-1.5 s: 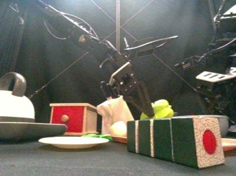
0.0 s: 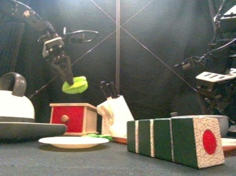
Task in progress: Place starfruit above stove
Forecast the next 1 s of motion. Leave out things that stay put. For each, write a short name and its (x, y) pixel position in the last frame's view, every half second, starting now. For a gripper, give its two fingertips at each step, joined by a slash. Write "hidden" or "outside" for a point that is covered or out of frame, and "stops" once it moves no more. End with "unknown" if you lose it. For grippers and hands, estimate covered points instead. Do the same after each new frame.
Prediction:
green toy starfruit: (75, 85) (79, 106) (79, 125)
robot's left gripper: (72, 84)/(73, 81) (75, 105)/(79, 102) (76, 112)/(81, 110)

